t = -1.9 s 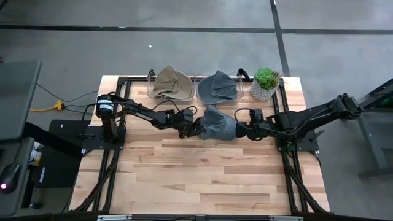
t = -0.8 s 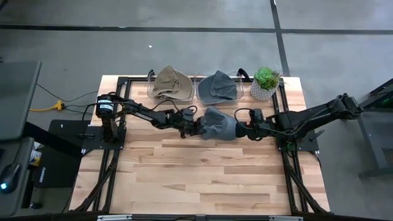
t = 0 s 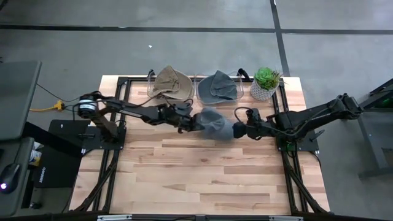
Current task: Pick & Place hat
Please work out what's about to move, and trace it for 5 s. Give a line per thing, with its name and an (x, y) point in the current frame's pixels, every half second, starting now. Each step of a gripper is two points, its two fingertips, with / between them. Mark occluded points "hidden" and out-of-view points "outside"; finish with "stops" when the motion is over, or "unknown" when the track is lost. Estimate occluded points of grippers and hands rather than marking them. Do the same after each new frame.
blue baseball cap: (216, 124) (209, 123) (203, 125) (203, 125) (204, 125) (204, 122) (202, 117) (202, 114) (203, 112) (203, 110) (205, 108)
robot's left gripper: (205, 129)/(205, 129) (199, 122)/(199, 122) (197, 118)/(197, 118) (197, 119)/(197, 119) (198, 121)/(198, 121) (201, 116)/(201, 116) (204, 112)/(204, 112) (208, 108)/(208, 108) (210, 107)/(210, 107) (212, 106)/(212, 106) (213, 106)/(213, 106)
robot's right gripper: (233, 128)/(237, 127) (226, 128)/(230, 126) (223, 127)/(225, 124) (220, 130)/(221, 125) (213, 131)/(214, 125) (207, 130)/(208, 124) (207, 130)/(210, 121) (206, 126)/(211, 114) (208, 119)/(214, 108) (205, 121)/(210, 110) (204, 120)/(209, 108)

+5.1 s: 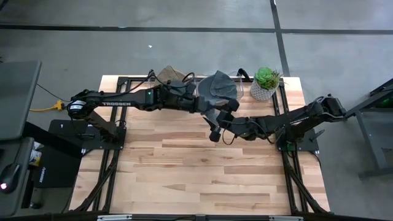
blue baseball cap: (206, 108) (206, 108) (206, 108) (209, 106) (213, 101) (217, 100) (219, 101) (218, 102) stops
robot's left gripper: (213, 107)/(213, 107) (212, 110)/(212, 110) (212, 109)/(212, 109) (214, 106)/(214, 106) (222, 96)/(222, 96) (228, 97)/(228, 97) stops
robot's right gripper: (204, 117)/(211, 106) (204, 118)/(210, 107) (204, 118)/(211, 108) (209, 119)/(217, 108) (219, 116)/(229, 107) (220, 107)/(230, 98) (223, 105)/(234, 97) (228, 105)/(237, 99) (231, 103)/(235, 101) (231, 103)/(232, 103) (231, 103)/(231, 103)

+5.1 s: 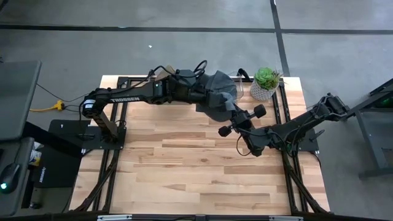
blue baseball cap: (216, 104) (216, 105) (216, 105) (216, 104) (216, 104) (215, 104) (213, 99) (214, 90) (217, 81) (220, 72) (223, 67)
robot's left gripper: (226, 100)/(227, 100) (223, 99)/(227, 101) (216, 92)/(221, 95) (198, 82)/(204, 86) (179, 81)/(185, 85) (166, 89)/(171, 91) (151, 98)/(152, 99) (140, 97)/(139, 98) (140, 97)/(139, 98) (141, 99)/(139, 99) (142, 101)/(140, 102)
robot's right gripper: (231, 103)/(231, 103) (232, 103)/(232, 103) (232, 103)/(232, 103) (232, 103)/(232, 103) (231, 103)/(231, 103) (231, 103)/(231, 103) (228, 99)/(229, 99) (231, 91)/(231, 91) (224, 85)/(224, 85) (225, 80)/(225, 80) (232, 76)/(232, 76)

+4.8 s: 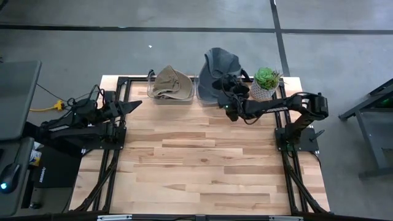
blue baseball cap: (222, 66) (222, 69) (219, 74) (217, 79) (217, 81) stops
robot's right gripper: (230, 76)/(230, 76) (230, 79)/(230, 79) (227, 83)/(227, 83) (223, 84)/(224, 85) (219, 85)/(223, 87) (214, 86)/(221, 87) (214, 84)/(222, 83) (216, 90)/(223, 86) (229, 73)/(238, 71) (229, 72)/(236, 68) (227, 71)/(231, 66)

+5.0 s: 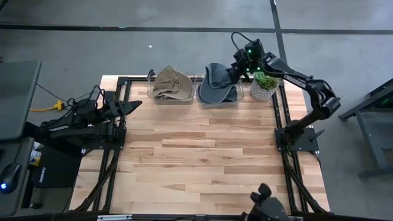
robot's left gripper: (142, 101)/(140, 101) (142, 102)/(140, 101) (143, 103)/(141, 102) (143, 103)/(141, 102) (143, 103)/(141, 102) (143, 104)/(141, 103) (143, 104)/(141, 103) (144, 107)/(142, 106) (144, 109)/(142, 109) stops
robot's right gripper: (227, 71)/(231, 66) (224, 70)/(227, 65) (224, 72)/(227, 66) (223, 74)/(226, 69) (224, 72)/(225, 70) (227, 65)/(227, 65) (228, 70)/(228, 70) (231, 82)/(231, 82) (234, 82)/(234, 82) (229, 86)/(229, 86) (235, 86)/(235, 86)

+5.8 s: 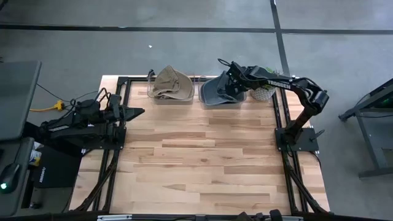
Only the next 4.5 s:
robot's left gripper: (144, 110)/(143, 109) (144, 110)/(143, 109) (144, 110)/(143, 109) (144, 109)/(143, 108) (144, 108)/(143, 109) (144, 109)/(143, 110) (142, 109)/(140, 111) (152, 113)/(150, 115) (155, 117)/(154, 119) (156, 117)/(155, 118)
robot's right gripper: (242, 88)/(242, 88) (238, 88)/(242, 87) (225, 83)/(230, 80) (224, 83)/(226, 80) (229, 95)/(229, 95) (232, 105)/(232, 105) (245, 103)/(245, 103) (247, 102)/(247, 102) (248, 104)/(248, 104) (251, 105)/(251, 105)

